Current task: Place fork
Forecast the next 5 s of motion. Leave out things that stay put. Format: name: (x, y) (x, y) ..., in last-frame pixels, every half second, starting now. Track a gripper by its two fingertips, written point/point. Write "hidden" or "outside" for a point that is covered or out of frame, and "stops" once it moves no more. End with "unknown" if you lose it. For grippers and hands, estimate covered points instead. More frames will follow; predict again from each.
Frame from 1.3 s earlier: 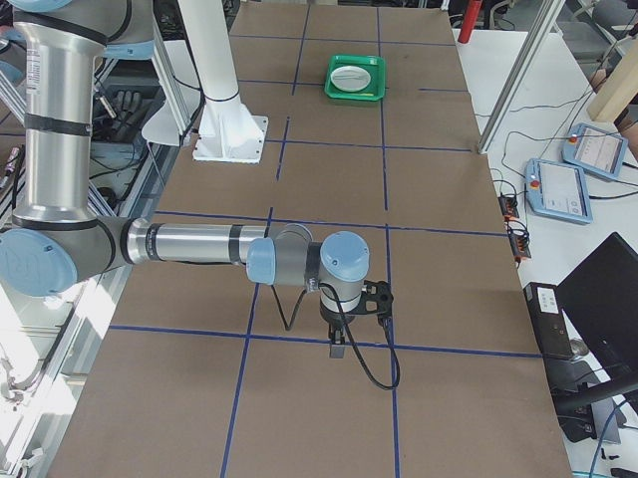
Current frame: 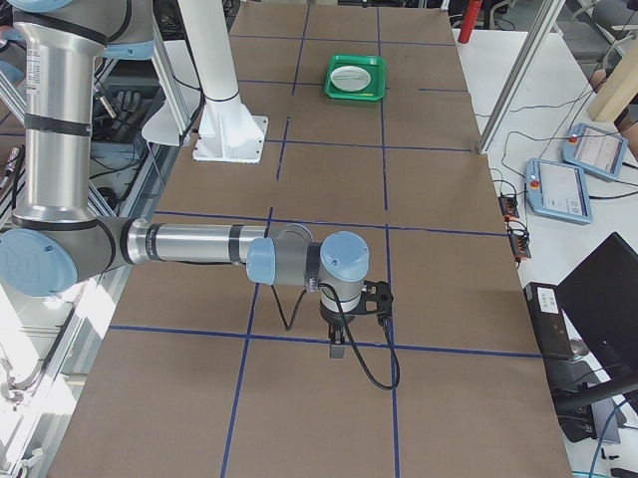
pale green plastic fork: (350, 78) (350, 78) (350, 78) (350, 78) (350, 78) (350, 78) (350, 78) (350, 77) (350, 69) (352, 63) (354, 62)

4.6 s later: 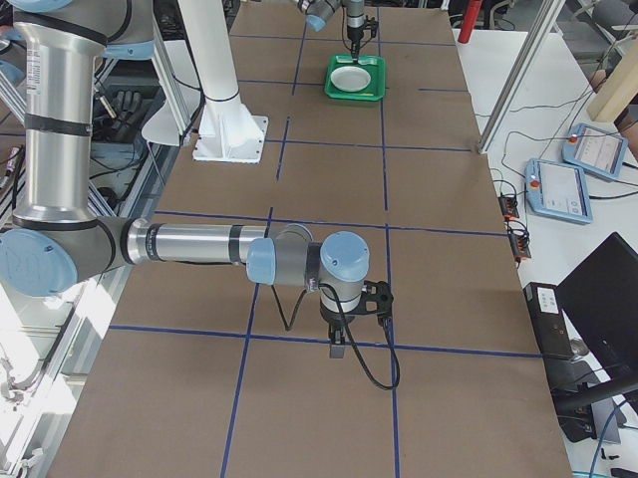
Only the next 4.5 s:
right gripper: (355, 63)/(355, 61) (356, 62)/(356, 60) (358, 62)/(358, 59) (364, 48)/(364, 45) (373, 23)/(373, 20) outside outside outside outside outside

